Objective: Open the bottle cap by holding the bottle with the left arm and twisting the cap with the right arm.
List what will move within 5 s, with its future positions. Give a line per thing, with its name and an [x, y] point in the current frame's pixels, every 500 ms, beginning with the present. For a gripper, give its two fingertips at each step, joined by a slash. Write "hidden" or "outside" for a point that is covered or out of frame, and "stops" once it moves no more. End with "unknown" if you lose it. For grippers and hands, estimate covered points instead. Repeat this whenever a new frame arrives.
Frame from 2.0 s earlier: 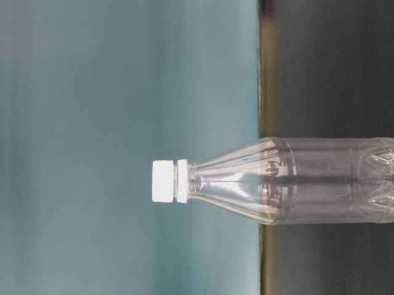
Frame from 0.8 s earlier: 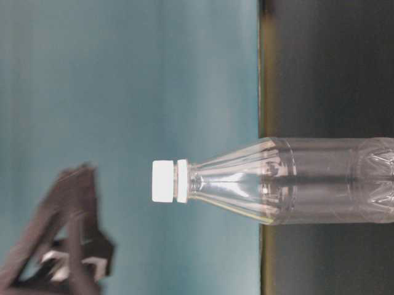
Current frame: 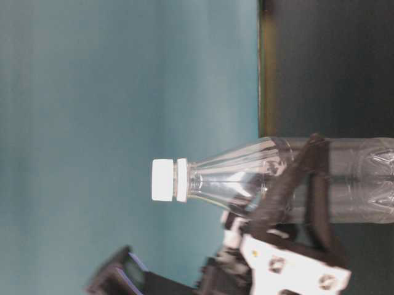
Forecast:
clear plastic bottle: [295, 180] [294, 190] [295, 189] stops
white bottle cap: [163, 180] [161, 194] [161, 192] [162, 191] [162, 191] [162, 191] [162, 190] stops
left gripper: outside outside outside outside [78, 110]/[108, 79] [109, 199]/[134, 147] [150, 210]/[164, 165] [160, 198]/[165, 175] [168, 185]/[164, 186] [174, 172]/[162, 196] [174, 169]/[161, 194]
right gripper: [320, 135]/[277, 159] [383, 154]/[326, 179] [384, 154]/[326, 176] [385, 154]/[326, 176] stops

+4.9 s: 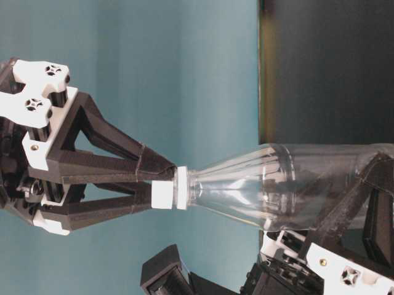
left gripper: [177, 171]/[163, 197] [162, 158]/[154, 178] [148, 145]/[145, 159] [119, 185]/[130, 152] [114, 207]/[132, 152] [148, 201]/[157, 161] [162, 196]/[168, 169] [164, 182]/[161, 184] [168, 173]/[160, 191] [172, 167]/[160, 195] [173, 168]/[160, 195]

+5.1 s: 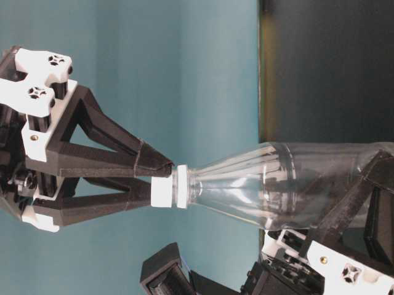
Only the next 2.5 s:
white bottle cap: [162, 186] [161, 186] [161, 184] [163, 185] [163, 181] [162, 177]
left gripper: [173, 168]/[160, 195] [193, 134]/[177, 170] [143, 88]/[138, 114] [126, 13]/[134, 35] outside outside
right gripper: [387, 151]/[328, 173] [387, 150]/[329, 172] [388, 149]/[329, 171] [393, 152]/[348, 172] [393, 160]/[353, 170] [393, 160]/[353, 168]

